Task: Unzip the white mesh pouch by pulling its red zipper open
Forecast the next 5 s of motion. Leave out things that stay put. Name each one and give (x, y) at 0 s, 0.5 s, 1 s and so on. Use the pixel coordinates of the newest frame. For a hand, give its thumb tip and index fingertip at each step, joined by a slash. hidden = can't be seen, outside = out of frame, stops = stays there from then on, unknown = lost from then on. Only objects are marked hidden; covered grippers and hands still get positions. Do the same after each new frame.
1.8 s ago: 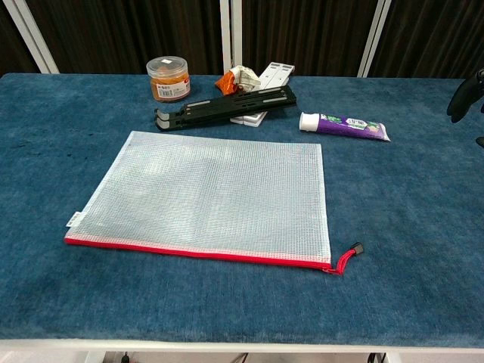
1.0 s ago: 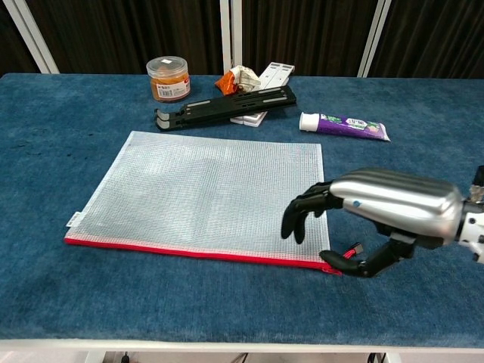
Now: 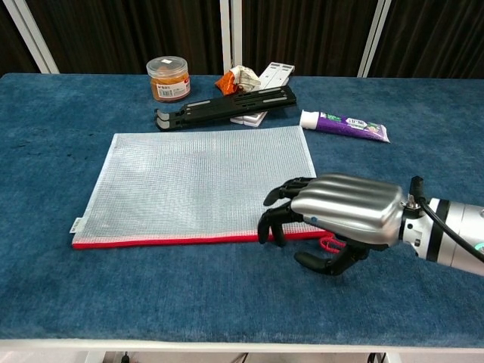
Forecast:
left robot hand: outside (0, 155)/(30, 51) outside (22, 166)/(60, 59) (119, 187)/(163, 113) (245, 223)/(289, 186) (300, 242)/(331, 221) (313, 245)/(330, 230) (319, 243)/(325, 232) (322, 240)/(323, 231) (318, 213)/(318, 205)
right robot hand: (296, 256)/(262, 241) (350, 228)/(316, 208) (354, 242)/(318, 222) (359, 222)/(322, 197) outside outside outside outside outside outside outside

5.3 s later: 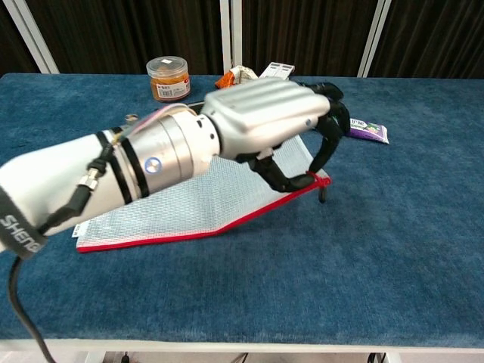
white mesh pouch with red zipper: (197, 181) (168, 177) (160, 168) (160, 162) (161, 160) (162, 159) (163, 153) (168, 137) (166, 125) (166, 117) (169, 107)
left robot hand: (312, 178)/(312, 171) (248, 80)/(245, 70) (219, 49)/(214, 43) (220, 31)/(214, 25) (225, 27)/(220, 21) (220, 26)/(215, 20) (200, 31)/(195, 26) (153, 63)/(148, 58) (138, 76)/(135, 70) (141, 87)/(136, 81) (137, 101)/(133, 95)
right robot hand: outside (458, 102)/(439, 94) (313, 114)/(287, 94) (238, 116)/(215, 94) (218, 117)/(198, 99) (213, 116)/(198, 100) (200, 103)/(193, 88) (195, 80)/(186, 66) (195, 65)/(187, 53) (192, 52)/(186, 41) (194, 39)/(189, 28)

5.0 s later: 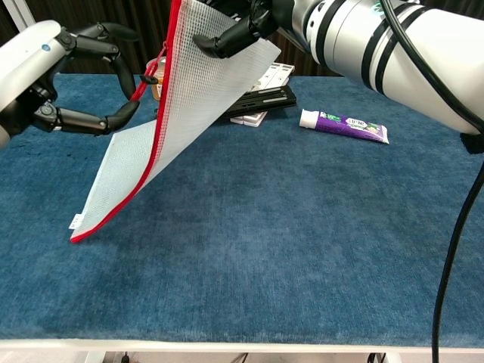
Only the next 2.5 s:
white mesh pouch with red zipper: (169, 107) (185, 88) (216, 77) (219, 98) (203, 171) (221, 188)
left robot hand: (137, 102)/(132, 96) (98, 138)/(94, 132) (39, 162)/(36, 156) (20, 172)/(15, 166) (5, 162)/(10, 88) outside
right robot hand: (194, 39)/(189, 27) (214, 14)/(209, 5) (251, 6)/(247, 0) (261, 39)/(257, 26) (282, 172)/(262, 164) (395, 222)/(340, 136)

